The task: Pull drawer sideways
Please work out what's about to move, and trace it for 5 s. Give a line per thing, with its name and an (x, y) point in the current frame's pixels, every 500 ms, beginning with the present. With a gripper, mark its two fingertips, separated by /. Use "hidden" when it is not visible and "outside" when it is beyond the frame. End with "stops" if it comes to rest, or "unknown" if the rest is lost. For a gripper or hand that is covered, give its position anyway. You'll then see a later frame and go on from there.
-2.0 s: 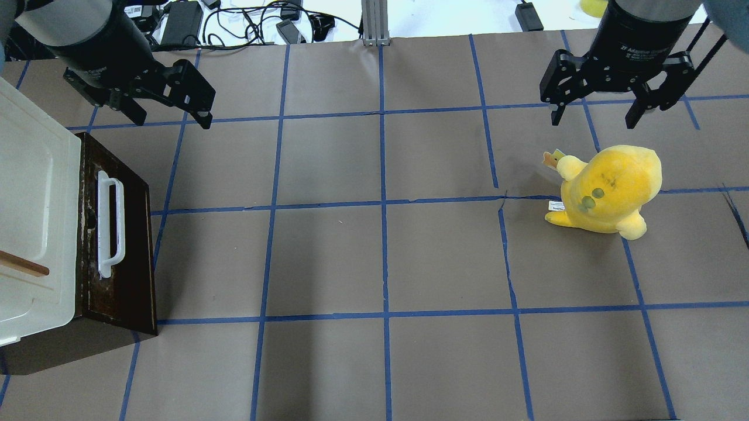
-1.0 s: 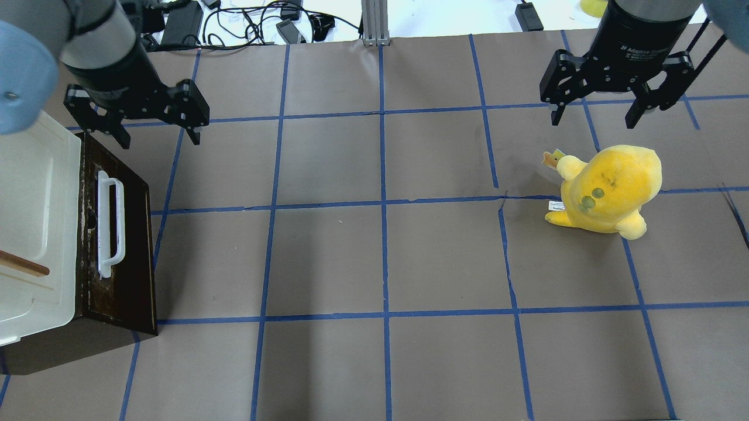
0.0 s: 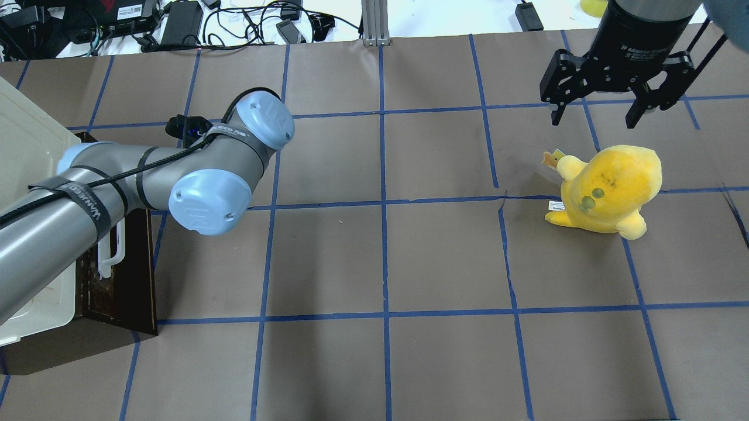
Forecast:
dark wooden drawer with white handle: (66, 229) (66, 229) (66, 229) (66, 229) (66, 229) (66, 229) (66, 229) (68, 229) (72, 229) (77, 228) (82, 227)
robot's left gripper: (127, 205)/(179, 213) (114, 192)/(158, 207) (100, 192)/(136, 210) (96, 196)/(128, 214) (102, 195)/(129, 211) (109, 202)/(122, 209) (111, 203)/(119, 208) (110, 200)/(119, 205) (115, 200)/(124, 205) (122, 195)/(130, 200) (128, 198)/(136, 203)

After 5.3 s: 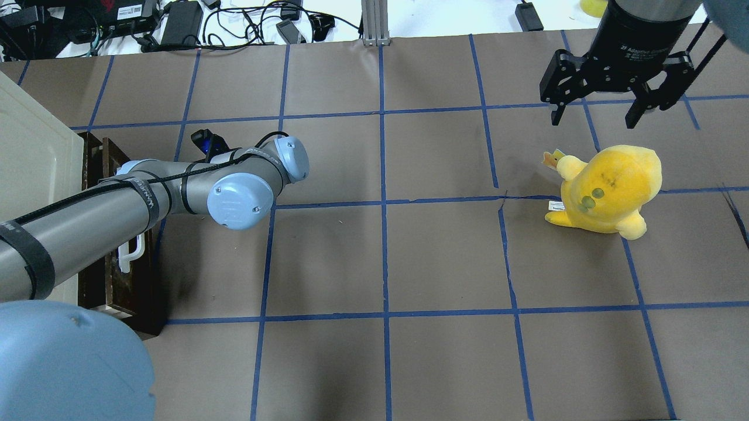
dark wooden drawer with white handle: (85, 227) (90, 227) (94, 227) (101, 226) (109, 225) (116, 224) (123, 223) stops
robot's left gripper: (130, 198)/(138, 203) (134, 196)/(142, 201) (137, 191)/(145, 197) (146, 187)/(154, 192) (149, 185)/(157, 191) (160, 181)/(168, 187) (167, 180)/(175, 185) (169, 181)/(178, 187) (162, 164)/(200, 189) (206, 139)/(256, 155) (186, 113)/(242, 113)

